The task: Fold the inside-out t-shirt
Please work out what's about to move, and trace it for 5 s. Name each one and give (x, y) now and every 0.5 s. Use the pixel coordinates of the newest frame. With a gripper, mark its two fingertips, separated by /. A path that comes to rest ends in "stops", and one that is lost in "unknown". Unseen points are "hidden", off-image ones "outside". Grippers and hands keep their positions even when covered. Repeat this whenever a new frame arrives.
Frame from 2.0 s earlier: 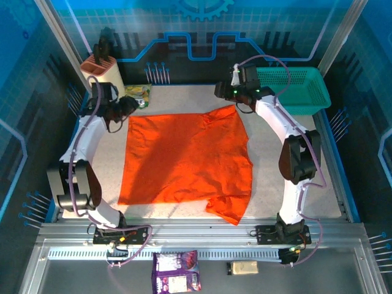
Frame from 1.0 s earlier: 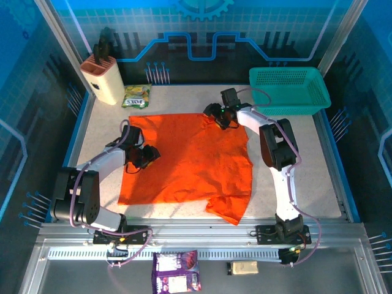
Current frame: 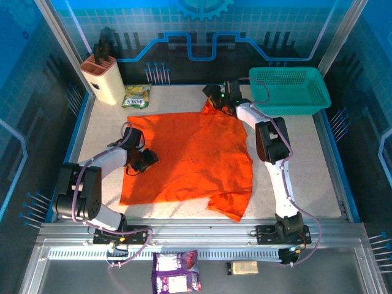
orange t-shirt: (190, 159) (190, 158) (190, 158) (190, 158) (190, 158) (190, 158) (190, 157) (192, 157) (192, 157) (192, 156) (194, 151)
robot's left gripper: (151, 166)/(156, 162) (150, 167)/(155, 163) (150, 167)/(155, 164) (149, 168)/(155, 164) (147, 168)/(153, 164) (147, 156)/(153, 152) (142, 143)/(147, 139) (143, 144)/(149, 139) (144, 134)/(149, 130) (144, 132)/(148, 130) (147, 125)/(151, 122)
robot's right gripper: (203, 92)/(208, 99) (211, 89)/(216, 96) (201, 105)/(209, 113) (194, 97)/(201, 105) (194, 96)/(201, 103) (209, 87)/(217, 94) (220, 116)/(230, 121) (233, 120)/(243, 126) (225, 115)/(236, 121) (217, 114)/(227, 120) (222, 107)/(232, 113)

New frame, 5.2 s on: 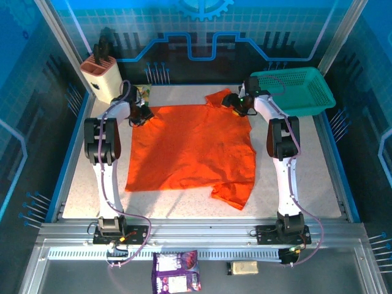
robot's left gripper: (148, 121)/(152, 118) (148, 114)/(153, 110) (156, 156)/(162, 153) (150, 176)/(156, 173) (150, 173)/(156, 169) (148, 172)/(154, 168) (147, 173)/(153, 169) (147, 175)/(153, 170) (147, 175)/(153, 171) (147, 176)/(153, 171) (135, 188)/(141, 181)
robot's right gripper: (223, 106)/(232, 112) (227, 111)/(237, 116) (220, 175)/(232, 176) (223, 197)/(238, 199) (217, 193)/(229, 192) (206, 204)/(217, 203) (220, 193)/(230, 194) (246, 208)/(253, 210) (244, 209)/(250, 212) stops

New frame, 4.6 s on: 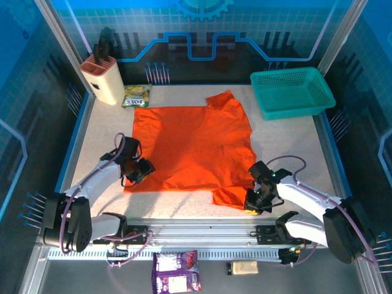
orange t-shirt: (195, 150) (195, 150) (195, 150) (195, 150) (194, 150) (194, 148) (194, 144) (194, 140) (194, 138) stops
robot's left gripper: (146, 176)/(152, 172) (131, 193)/(136, 186) (125, 198)/(129, 191) (124, 194)/(128, 189) (125, 190)/(125, 190) (122, 186)/(122, 186) (122, 178)/(122, 177) (123, 161)/(123, 161) (128, 151)/(128, 151) (129, 148)/(130, 148) (124, 147)/(129, 143)
robot's right gripper: (246, 211)/(249, 212) (246, 211)/(247, 211) (246, 211)/(246, 211) (246, 210)/(246, 210) (247, 207)/(247, 207) (252, 197)/(252, 197) (247, 173)/(247, 173) (243, 147)/(243, 147) (241, 139)/(241, 139) (239, 133)/(239, 133) (237, 129)/(246, 132)

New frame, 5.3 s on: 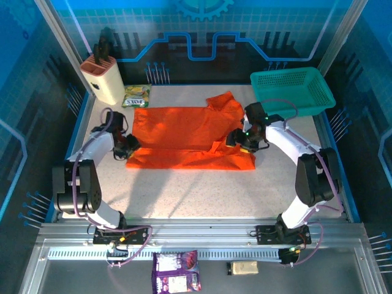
orange t-shirt: (194, 137) (194, 137) (194, 140) (196, 143) (197, 147) (197, 147) (197, 146) (197, 146) (198, 147) (197, 155) (197, 157)
robot's left gripper: (134, 153)/(138, 149) (138, 165)/(142, 161) (138, 166)/(143, 162) (138, 164)/(142, 160) (138, 174)/(143, 170) (140, 167)/(144, 162) (140, 167)/(144, 162) (144, 163)/(148, 158) (149, 161)/(153, 157) (147, 172)/(151, 168) (134, 141)/(139, 137)
robot's right gripper: (228, 145)/(240, 149) (234, 160)/(247, 166) (234, 157)/(247, 163) (230, 153)/(241, 159) (236, 159)/(247, 166) (203, 151)/(215, 156) (200, 146)/(210, 151) (223, 135)/(232, 142) (234, 160)/(244, 168) (238, 172)/(249, 179) (238, 146)/(250, 153)

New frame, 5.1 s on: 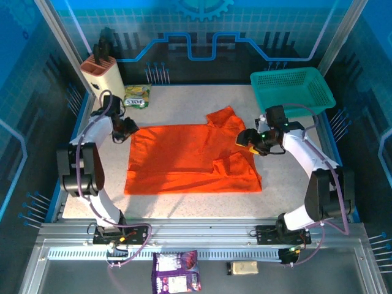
orange t-shirt: (197, 157) (197, 157) (197, 157) (197, 157) (197, 156) (197, 156) (197, 154) (197, 148) (197, 145) (196, 149) (196, 157)
robot's left gripper: (131, 135)/(136, 131) (129, 129)/(133, 127) (132, 131)/(134, 130) (133, 130)/(134, 129) (134, 129)/(134, 129) (134, 129)/(134, 129) (136, 125)/(136, 124) (136, 121)/(137, 121) (136, 120)/(136, 120) (135, 127)/(135, 127) (133, 141)/(133, 141)
robot's right gripper: (238, 143)/(249, 150) (237, 142)/(249, 148) (236, 140)/(247, 146) (229, 117)/(238, 118) (228, 112)/(234, 111) (228, 112)/(231, 112) (230, 108)/(230, 108) (232, 96)/(232, 96) (235, 97)/(235, 97) (241, 108)/(241, 108) (248, 134)/(248, 134)

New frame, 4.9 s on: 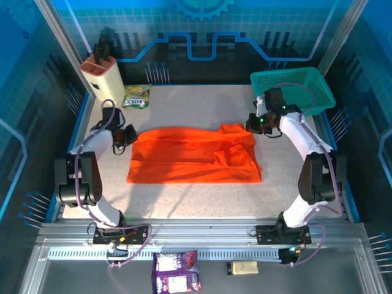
robot's left gripper: (134, 139)/(134, 138) (131, 148)/(131, 148) (126, 158)/(131, 154) (133, 154)/(137, 151) (129, 162)/(135, 158) (131, 166)/(134, 165) (131, 160)/(131, 160) (131, 166)/(132, 166) (130, 158)/(133, 156) (140, 167)/(140, 167) (138, 153)/(141, 151)
robot's right gripper: (247, 129)/(247, 129) (251, 149)/(251, 149) (246, 152)/(251, 153) (215, 150)/(221, 150) (207, 152)/(213, 151) (208, 151)/(214, 151) (209, 151)/(215, 151) (209, 152)/(215, 152) (204, 154)/(210, 155) (202, 161)/(207, 162) (218, 144)/(225, 144)

